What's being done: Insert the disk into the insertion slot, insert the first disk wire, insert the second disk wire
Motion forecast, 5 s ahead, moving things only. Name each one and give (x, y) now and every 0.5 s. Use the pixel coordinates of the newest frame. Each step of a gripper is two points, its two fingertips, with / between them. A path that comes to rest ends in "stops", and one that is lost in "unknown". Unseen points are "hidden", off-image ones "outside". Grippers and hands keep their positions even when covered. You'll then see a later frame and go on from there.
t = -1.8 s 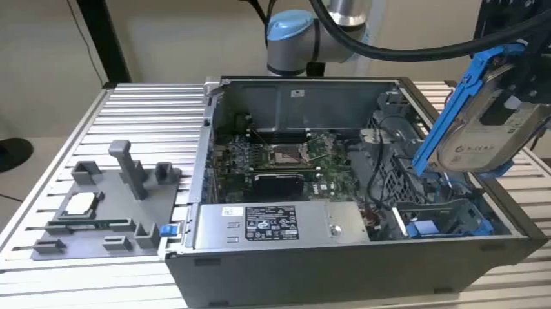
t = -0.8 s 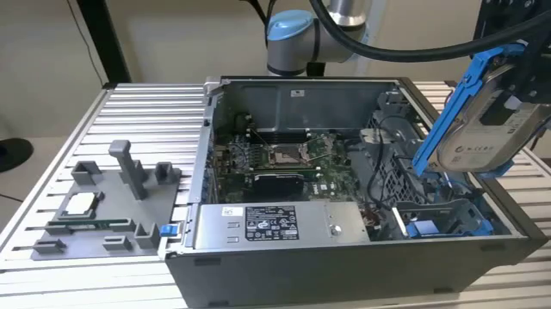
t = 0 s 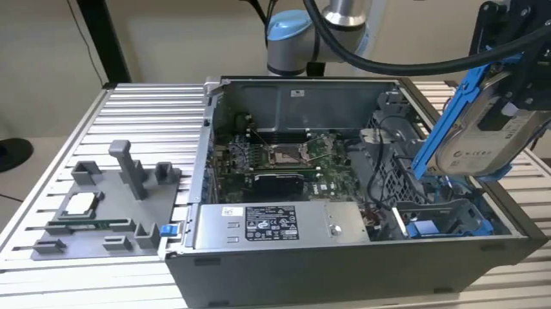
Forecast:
hard drive in blue caddy: (481, 122) (480, 134) (478, 145) (475, 154) (472, 161) (469, 164) (467, 166) (466, 168) (464, 169) (461, 169) (457, 170)
gripper: (478, 121)/(478, 121) (478, 132)/(478, 132) (480, 145)/(480, 145) (478, 154)/(478, 154) (474, 159)/(474, 159) (469, 164)/(469, 164) (465, 166)/(465, 166) (465, 166)/(465, 166) (464, 166)/(464, 166) (460, 167)/(460, 167) (456, 166)/(456, 166)

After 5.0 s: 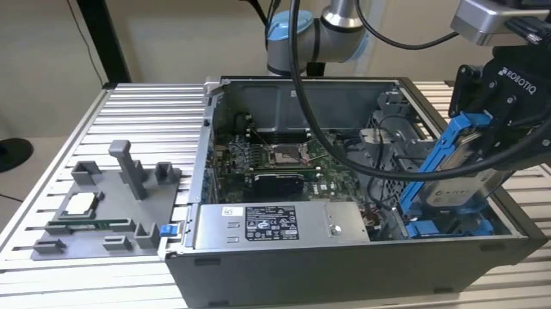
hard drive in blue caddy: (457, 170) (453, 175) (450, 180) (447, 185) (443, 194) (439, 202) (435, 211) (431, 220) stops
gripper: (456, 166)/(456, 166) (453, 170)/(453, 170) (449, 175)/(449, 175) (446, 180)/(446, 180) (443, 185)/(443, 185) (441, 187)/(441, 187) (441, 187)/(441, 187) (430, 156)/(466, 209) (430, 156)/(466, 209) (430, 156)/(466, 209) (433, 151)/(469, 205)

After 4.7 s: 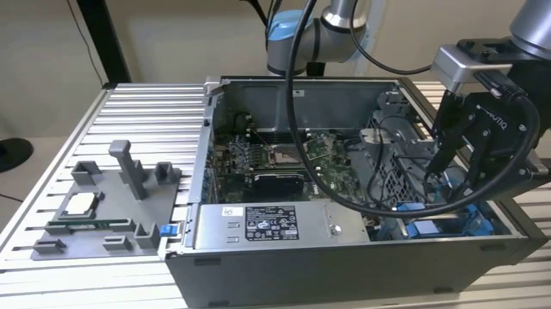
gripper: (431, 155)/(466, 209) (436, 146)/(474, 200) (440, 140)/(479, 194) (433, 136)/(470, 187) (427, 134)/(463, 183) (425, 136)/(465, 183) (426, 137)/(469, 184) (427, 137)/(469, 184) (424, 138)/(466, 185) (438, 165)/(438, 165) (437, 165)/(437, 165)

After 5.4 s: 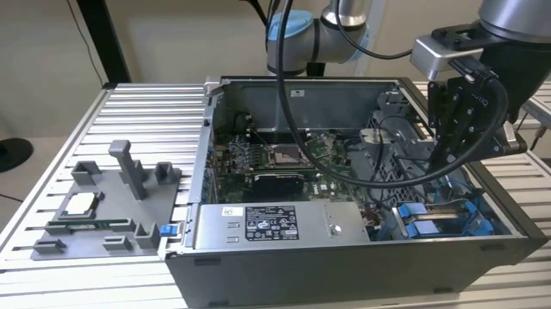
gripper: (437, 165)/(437, 165) (437, 165)/(437, 165) (440, 169)/(440, 169) (448, 174)/(448, 174) (454, 182)/(454, 182) (462, 187)/(462, 187) (463, 187)/(463, 187) (460, 189)/(460, 189) (464, 191)/(464, 191) (463, 193)/(463, 193) (461, 194)/(461, 194)

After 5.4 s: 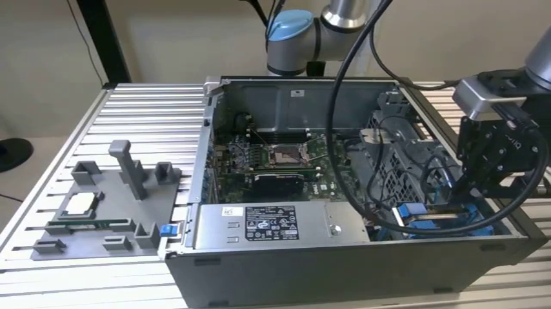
gripper: (459, 195)/(459, 195) (457, 196)/(457, 196) (455, 197)/(455, 197) (456, 199)/(456, 199) (455, 200)/(455, 200) (452, 203)/(452, 203) (454, 198)/(454, 198) (454, 158)/(487, 211) (467, 154)/(502, 207) stops

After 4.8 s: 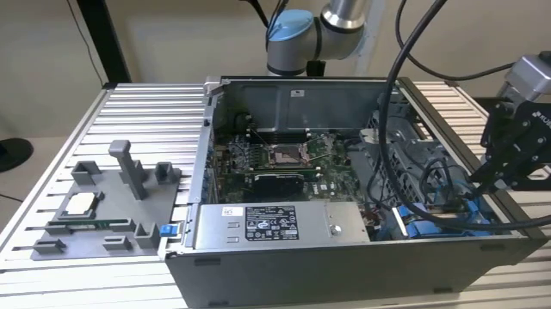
gripper: (468, 154)/(503, 208) (471, 155)/(506, 208) (474, 156)/(509, 209) (472, 158)/(506, 211) (469, 161)/(502, 214) (477, 191)/(477, 191) (477, 190)/(477, 190) (479, 185)/(479, 185) (483, 178)/(483, 178) (489, 168)/(489, 168) (491, 159)/(491, 159)

